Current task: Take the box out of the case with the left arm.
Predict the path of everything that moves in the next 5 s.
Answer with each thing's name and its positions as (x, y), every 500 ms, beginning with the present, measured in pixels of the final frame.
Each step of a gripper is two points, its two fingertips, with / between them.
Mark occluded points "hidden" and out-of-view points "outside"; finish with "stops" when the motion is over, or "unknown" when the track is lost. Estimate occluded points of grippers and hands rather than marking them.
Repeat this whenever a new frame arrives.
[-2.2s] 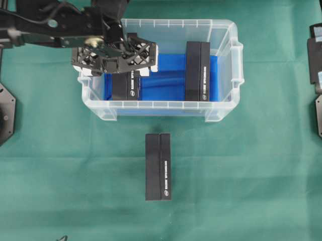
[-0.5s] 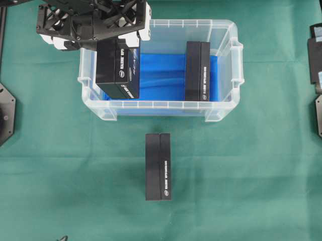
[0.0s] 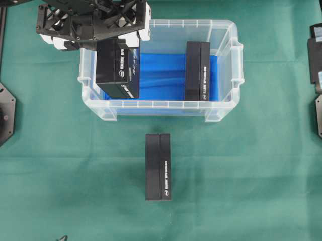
black camera box: (118, 56) (118, 56) (117, 68) (111, 109) (98, 147) (92, 162) (96, 155) (102, 159) (104, 165) stops
left gripper: (95, 51)/(131, 49) (95, 51)/(131, 49) (94, 64)/(130, 62) (89, 108)/(126, 109) (78, 147)/(115, 148) (73, 164)/(110, 164) (79, 158)/(113, 158) (87, 161)/(118, 161) (89, 165)/(120, 165) (88, 165)/(121, 165) (83, 165)/(126, 166)

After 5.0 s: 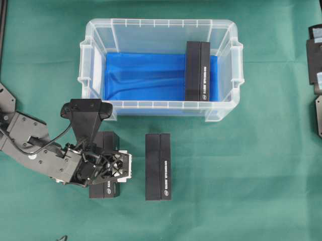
left gripper: (83, 165)/(126, 166) (71, 163)/(122, 164) (62, 161)/(118, 162) (32, 156)/(88, 159) (9, 144)/(56, 147) (6, 103)/(49, 108) (6, 67)/(46, 74) (6, 60)/(45, 67) (13, 60)/(61, 66) (44, 60)/(98, 64) (91, 58)/(145, 63)

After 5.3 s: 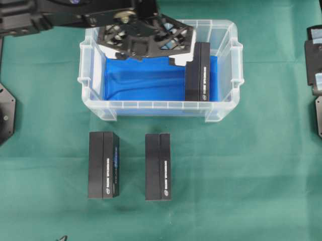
left gripper: (120, 56)/(174, 62) (155, 58)/(208, 65) (170, 60)/(222, 68) (172, 60)/(223, 68) (173, 60)/(223, 69) (172, 62)/(222, 70) (171, 63)/(220, 72) (170, 69)/(215, 77) stops

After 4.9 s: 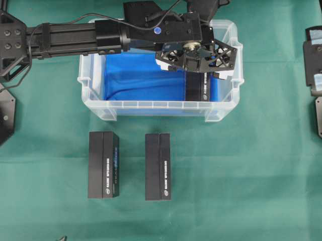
black camera box: (198, 72) (199, 72) (199, 72) (198, 72) (197, 72) (194, 69) (194, 62) (196, 57) stops
left gripper: (172, 69)/(216, 76) (172, 70)/(216, 76) (174, 72)/(215, 77) (179, 75)/(213, 78) (181, 77)/(211, 78) (180, 73)/(209, 73) (179, 60)/(211, 60) (179, 52)/(213, 52) (179, 49)/(213, 48) stops

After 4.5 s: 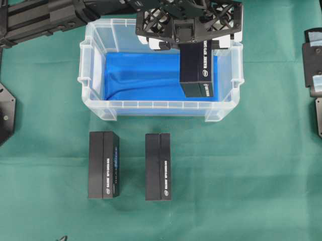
black camera box: (197, 55) (197, 55) (199, 90) (199, 133) (197, 153) (195, 160) (194, 163) (193, 165) (195, 166) (198, 167) (202, 167)
left gripper: (179, 49)/(213, 48) (179, 49)/(213, 48) (181, 86)/(216, 87) (181, 131)/(218, 133) (180, 150)/(216, 151) (181, 158)/(213, 159) (180, 161)/(211, 162) (180, 164)/(209, 164) (180, 164)/(213, 165) (176, 163)/(215, 164) (169, 160)/(216, 161)

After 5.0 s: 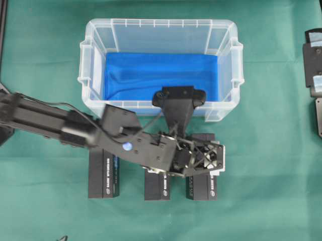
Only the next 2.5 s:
left gripper: (169, 160)/(216, 161) (138, 157)/(188, 158) (108, 155)/(160, 156) (78, 153)/(132, 154) (25, 144)/(75, 148) (14, 128)/(62, 132)

